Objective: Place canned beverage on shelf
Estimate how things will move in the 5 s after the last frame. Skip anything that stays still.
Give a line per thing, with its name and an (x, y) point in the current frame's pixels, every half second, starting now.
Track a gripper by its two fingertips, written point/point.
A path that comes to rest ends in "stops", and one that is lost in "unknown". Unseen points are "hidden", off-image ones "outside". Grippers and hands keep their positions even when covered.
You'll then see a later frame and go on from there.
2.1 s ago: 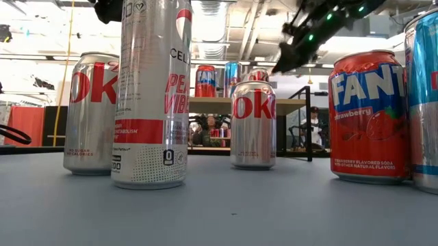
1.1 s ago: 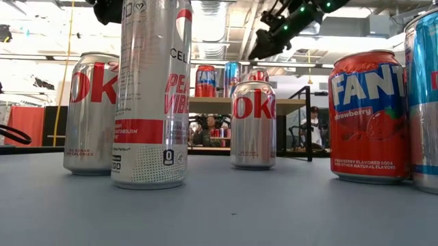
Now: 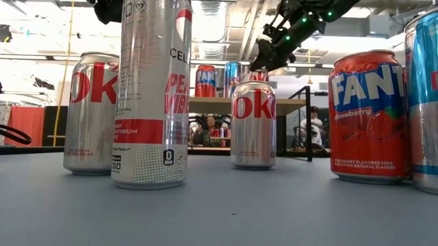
robot's left gripper: (144, 24)/(143, 7) (144, 24)/(143, 7) (144, 24)/(143, 7) (144, 25)/(142, 8) (144, 24)/(142, 8) (144, 24)/(142, 8) (144, 24)/(142, 8) (144, 24)/(142, 8) (144, 24)/(142, 8) (146, 9)/outside outside
robot's right gripper: (251, 70)/(263, 72) (256, 76)/(264, 77) (256, 76)/(264, 77) (258, 75)/(264, 77) (261, 74)/(265, 76) (259, 72)/(262, 74) (259, 72)/(262, 74) (259, 73)/(264, 74) (261, 53)/(266, 54) outside/(312, 19) outside

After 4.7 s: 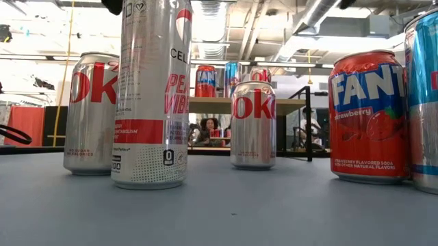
robot's left gripper: (147, 0)/outside outside outside outside outside (142, 3)/outside (144, 9)/outside (144, 10)/outside stops
robot's right gripper: outside/(342, 8) outside outside/(434, 40) outside/(429, 12) outside outside outside outside outside outside outside

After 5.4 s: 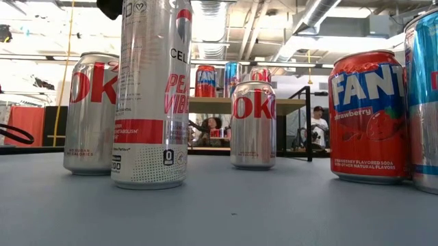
white Celsius Peach Vibe can: hidden hidden hidden hidden hidden hidden hidden (296, 34) (287, 44) (278, 55) (276, 64)
blue Red Bull can: (430, 101) (430, 101) (430, 101) (430, 101) (430, 101) (419, 107) (363, 138) (329, 156) stops
robot's right gripper: outside outside outside outside outside outside outside (299, 20)/(296, 29) (281, 43)/(279, 46) (276, 49)/(273, 51) (276, 49)/(274, 52)

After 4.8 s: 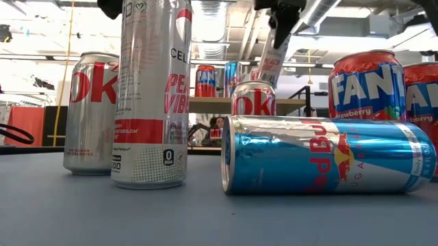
white Celsius Peach Vibe can: (272, 61) (280, 66) stops
robot's left gripper: (145, 11)/outside (146, 11)/outside (146, 11)/outside (147, 13)/outside outside outside outside stops
robot's right gripper: (277, 49)/(274, 52) (277, 50)/(275, 53) (270, 51)/(268, 51) (286, 10)/(289, 14) (322, 27)/(323, 27) (321, 53)/(321, 53) (316, 47)/(316, 47) (309, 42)/(309, 42) (311, 57)/(311, 57) (314, 63)/(314, 63) (300, 65)/(300, 65)

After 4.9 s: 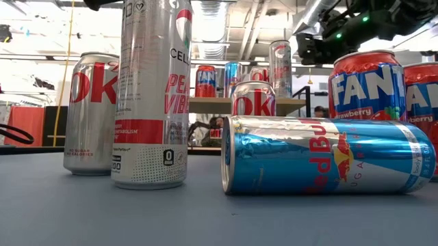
white Celsius Peach Vibe can: (281, 69) (281, 69) (273, 69) (254, 68) (234, 68) (228, 67) (222, 67) (216, 67) (212, 67) stops
robot's right gripper: (303, 64)/(303, 64) (293, 69)/(293, 69) (284, 75)/(284, 75) (263, 79)/(263, 79) (237, 83)/(237, 83) (232, 70)/(232, 70) (239, 71)/(239, 71) (232, 77)/(232, 77) (227, 78)/(227, 78) (228, 63)/(228, 63) (227, 71)/(227, 71)

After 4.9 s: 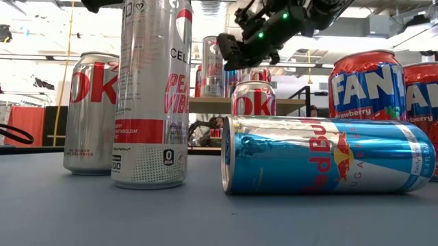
white Celsius Peach Vibe can: (212, 67) (207, 68) (203, 69) (201, 69) (201, 69) (201, 69) (200, 69) (198, 69) stops
robot's left gripper: outside outside outside outside (129, 4)/outside (122, 0)/outside stops
robot's right gripper: (227, 69)/(227, 69) (219, 80)/(219, 80) (211, 73)/(211, 73) (218, 75)/(218, 75) (229, 62)/(229, 62) (221, 77)/(221, 77) (218, 78)/(218, 78) (213, 82)/(213, 82) (209, 78)/(209, 78) (211, 73)/(211, 73) (211, 73)/(211, 73)

